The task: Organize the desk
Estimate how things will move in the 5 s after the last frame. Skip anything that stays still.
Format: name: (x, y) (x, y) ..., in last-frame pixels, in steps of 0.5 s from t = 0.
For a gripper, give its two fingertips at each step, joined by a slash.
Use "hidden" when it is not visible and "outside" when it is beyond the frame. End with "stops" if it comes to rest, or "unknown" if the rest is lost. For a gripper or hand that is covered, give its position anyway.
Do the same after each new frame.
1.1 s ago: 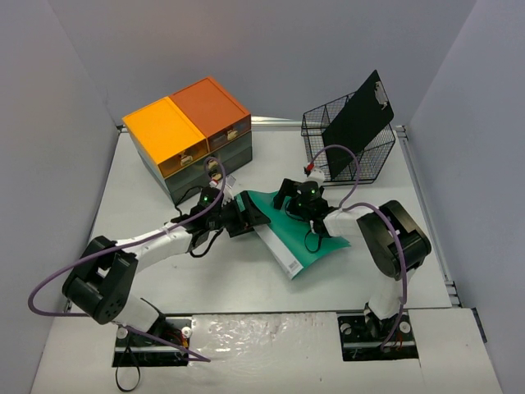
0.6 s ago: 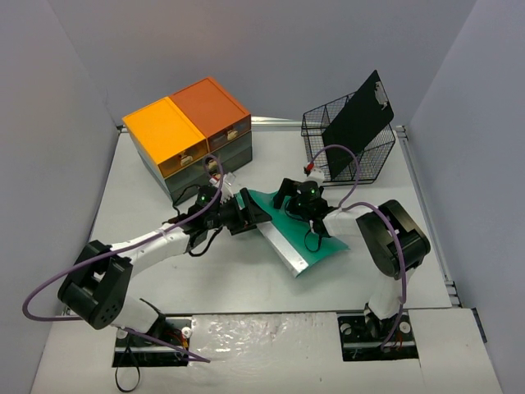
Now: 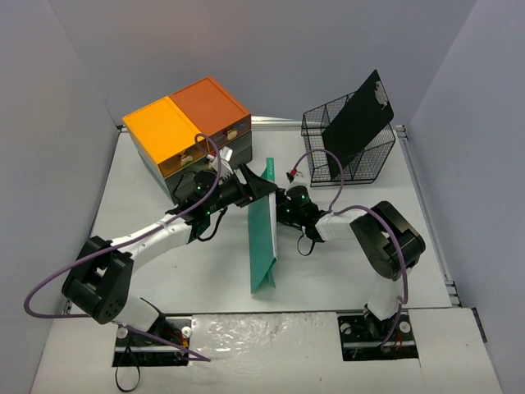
green plastic folder: (262, 227) (252, 233) (243, 239) (236, 244) (234, 227) (233, 211) (254, 172) (286, 131) (315, 107) (325, 105) (336, 104)
robot's left gripper: (268, 192)/(278, 187) (261, 200)/(273, 195) (233, 209)/(249, 207) (228, 218)/(233, 218) (224, 218)/(227, 218) (227, 204)/(230, 204) (263, 147)/(266, 148) (293, 121)/(295, 122) (318, 95)/(321, 96) (328, 84)/(330, 85) (338, 102)/(340, 103)
robot's right gripper: (256, 215)/(277, 217) (250, 218)/(270, 220) (243, 222)/(263, 223) (241, 223)/(261, 224) (242, 227)/(263, 229) (278, 208)/(304, 215) (297, 195)/(324, 205) (335, 200)/(362, 217) (332, 216)/(359, 232) (328, 232)/(355, 247) (328, 241)/(355, 254)

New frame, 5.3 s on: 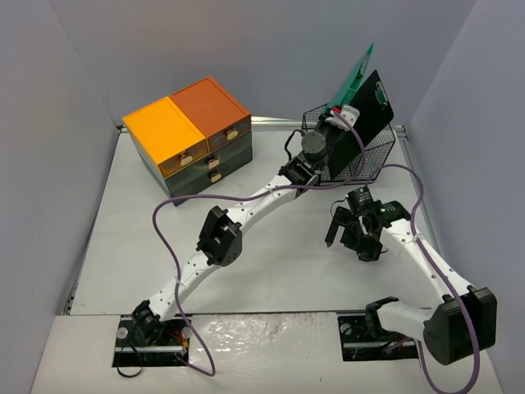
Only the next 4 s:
green plastic folder: (343, 103) (340, 100) (334, 102) (335, 114) (335, 115) (335, 115) (330, 115) stops
robot's left gripper: (340, 105)/(342, 106) (340, 103)/(342, 104) (337, 109)/(340, 110) (336, 127)/(339, 128) (328, 109)/(354, 119) (334, 89)/(360, 102) (338, 96)/(343, 98) (325, 101)/(349, 112) (314, 100)/(340, 115)

